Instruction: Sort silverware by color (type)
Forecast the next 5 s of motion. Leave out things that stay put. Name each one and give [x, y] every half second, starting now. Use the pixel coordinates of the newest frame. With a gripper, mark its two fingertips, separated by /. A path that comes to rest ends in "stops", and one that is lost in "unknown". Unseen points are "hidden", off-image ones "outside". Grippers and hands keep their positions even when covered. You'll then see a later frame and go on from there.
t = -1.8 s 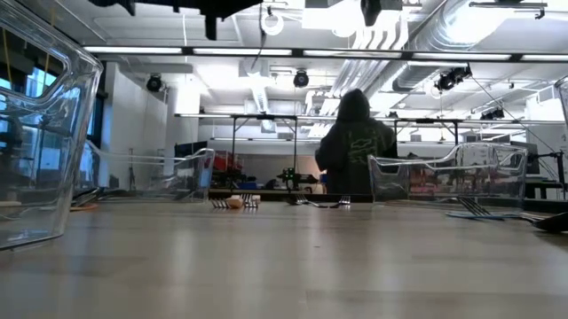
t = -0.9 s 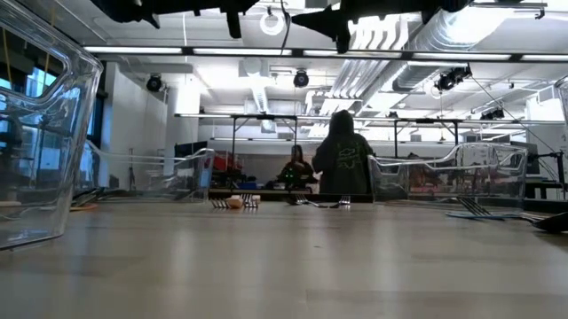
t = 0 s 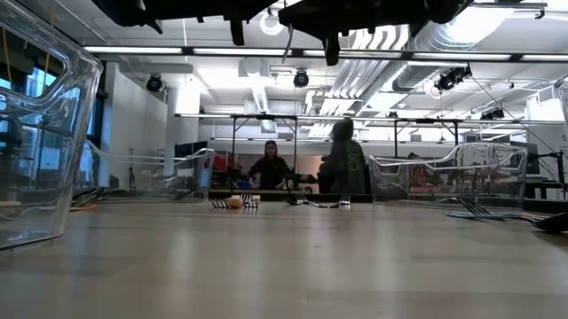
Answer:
robot's left gripper: outside [281, 2]/outside [244, 16]/outside [232, 5]/[232, 4] [232, 5]/[232, 5] [232, 5]/[232, 5] [232, 11]/[232, 11] stops
robot's right gripper: [280, 17]/[280, 20] [291, 20]/[291, 20] [350, 27]/[350, 27] [360, 17]/[360, 17] outside outside outside outside outside outside outside

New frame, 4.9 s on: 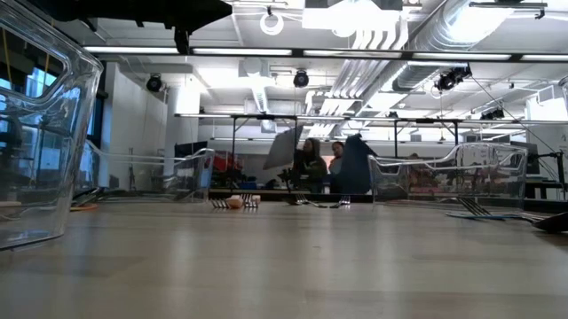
robot's left gripper: [232, 11]/[232, 11] [232, 11]/[232, 11] outside outside outside outside outside [234, 2]/[234, 2] [210, 128]/[221, 119] [209, 182]/[226, 173] [218, 206]/[235, 197]
robot's right gripper: outside outside/[453, 27] outside outside outside outside outside outside outside outside outside

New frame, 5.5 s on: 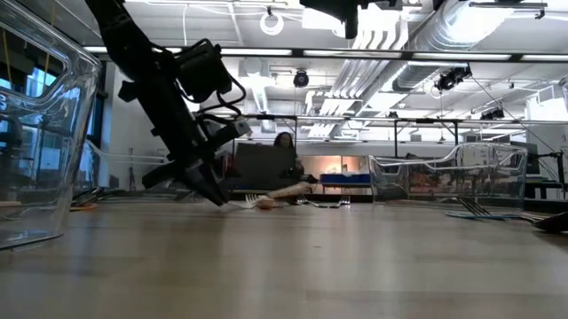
wooden-handled fork: [272, 195] [280, 192] [283, 179] [289, 175] [292, 176] [295, 177] [295, 175] [299, 177] [314, 183] [352, 194] [331, 132]
robot's left gripper: [225, 203]/[228, 202] [231, 173]/[231, 173] [228, 150]/[228, 150] [230, 141]/[230, 141] [236, 133]/[236, 133] [237, 133]/[237, 133] [240, 130]/[240, 130] [239, 131]/[239, 131] [224, 134]/[228, 127] [215, 117]/[220, 104] [236, 98]/[239, 78]
robot's right gripper: outside/[301, 0] outside/[301, 4] [302, 0]/[304, 21] [315, 111]/[316, 122] [314, 181]/[316, 185] [308, 182]/[310, 185] [311, 196]/[313, 199] [312, 197]/[313, 198] [331, 203]/[330, 203] [386, 213]/[385, 214] [351, 153]/[351, 155]

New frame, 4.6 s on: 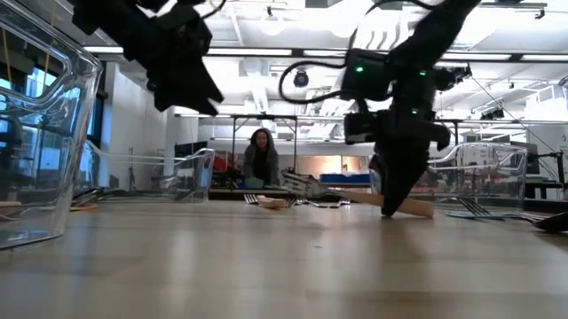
wooden-handled fork: [358, 196] [327, 123] [315, 82] [305, 43] [293, 17] [282, 15] [281, 14] [281, 15] [280, 19] [247, 23] [214, 18]
robot's left gripper: [219, 112]/[224, 99] [238, 98]/[240, 78] [267, 57]/[270, 39] [276, 25]/[277, 4] [275, 26]/[277, 6] [276, 20]/outside [289, 16]/outside [291, 10]/[291, 2] [291, 16]/[291, 14] [259, 21]/[259, 19] [219, 19]/[219, 17]
robot's right gripper: [387, 214]/[386, 214] [336, 139]/[337, 142] [293, 67]/[293, 70] [291, 34]/[291, 38] [285, 29]/[285, 33] [273, 31]/[273, 34] [273, 27]/[273, 30] [273, 27]/[273, 31] [274, 21]/[274, 37] [324, 48]/[325, 64] [350, 39]/[349, 58]

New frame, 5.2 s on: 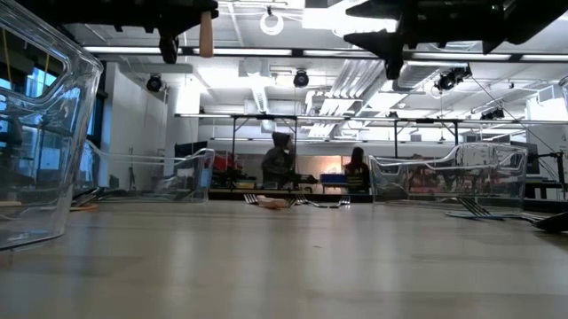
robot's left gripper: [219, 11]/[218, 9] [219, 11]/[218, 9] [219, 7]/[219, 5] outside outside outside outside outside outside outside outside
robot's right gripper: [346, 15]/[343, 37] [344, 20]/[344, 22] [346, 17]/[345, 17] [346, 22]/[346, 22] [347, 37]/[347, 37] [348, 44]/[348, 44] [348, 46]/[348, 46] [348, 47]/[348, 47] [349, 52]/[349, 52] stops

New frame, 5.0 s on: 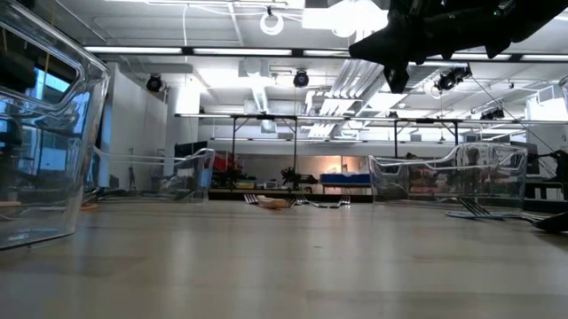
robot's left gripper: outside [157, 4]/outside outside [224, 13]/outside [224, 22]/[226, 10] [226, 17]/[226, 17] stops
robot's right gripper: [349, 53]/[349, 53] [349, 53]/[349, 53] [346, 34]/[346, 34] [345, 22]/[345, 22] [345, 22]/[345, 22] [345, 22]/[345, 22] [331, 38]/[331, 38] [311, 106]/[311, 106] [323, 168]/[336, 169] [327, 180]/[341, 180] [328, 188]/[342, 188]

